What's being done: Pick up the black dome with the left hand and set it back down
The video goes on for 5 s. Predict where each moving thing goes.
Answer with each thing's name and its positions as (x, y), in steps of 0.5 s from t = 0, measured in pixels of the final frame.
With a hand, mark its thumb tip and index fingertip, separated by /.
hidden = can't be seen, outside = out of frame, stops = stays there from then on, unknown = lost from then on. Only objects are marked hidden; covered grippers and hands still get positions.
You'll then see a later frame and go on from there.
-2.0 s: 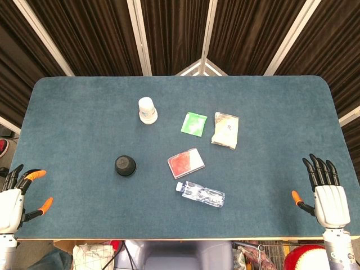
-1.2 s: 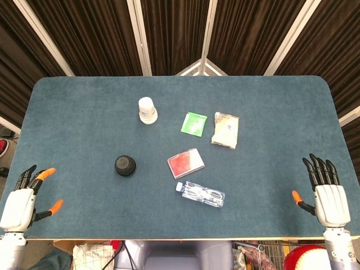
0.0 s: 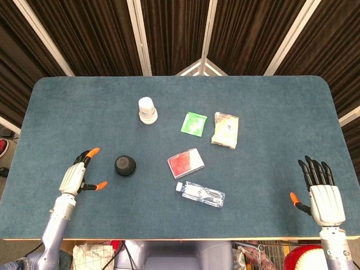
black dome cover: (125, 165) (125, 165) (125, 165) (125, 165) (126, 166) (126, 165) (122, 161) (99, 151) (95, 150) (82, 163) (93, 155)
black round base: (126, 167) (126, 167) (126, 167) (126, 167) (127, 168) (127, 167) (123, 162) (101, 152) (98, 151) (84, 164) (97, 156)
left robot hand: (107, 182)/(100, 148) (116, 180)/(109, 147) (126, 182)/(121, 150) (131, 180)/(125, 148) (132, 178)/(126, 147) (133, 177)/(128, 147) (129, 174)/(124, 142) (109, 166)/(104, 129) (106, 167)/(103, 129) (91, 177)/(88, 147) (105, 172)/(102, 136)

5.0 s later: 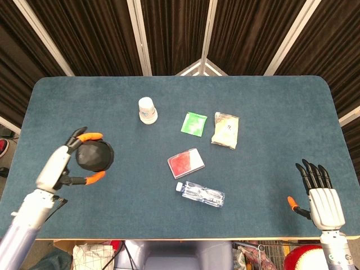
black dome cover: (93, 155) (81, 161) (96, 161) (112, 160) (118, 163) (120, 166) (121, 166) (121, 166) (122, 164) (128, 159) (141, 158)
black round base: (97, 156) (83, 162) (98, 162) (113, 162) (119, 165) (122, 168) stops
left robot hand: (105, 172)/(102, 136) (90, 173)/(86, 146) (103, 172)/(100, 147) (118, 171)/(116, 147) (124, 175)/(122, 150) (125, 178)/(125, 152) (124, 176)/(124, 150) (123, 175)/(124, 149) (124, 173)/(124, 147) (129, 168)/(128, 143) (143, 168)/(142, 144)

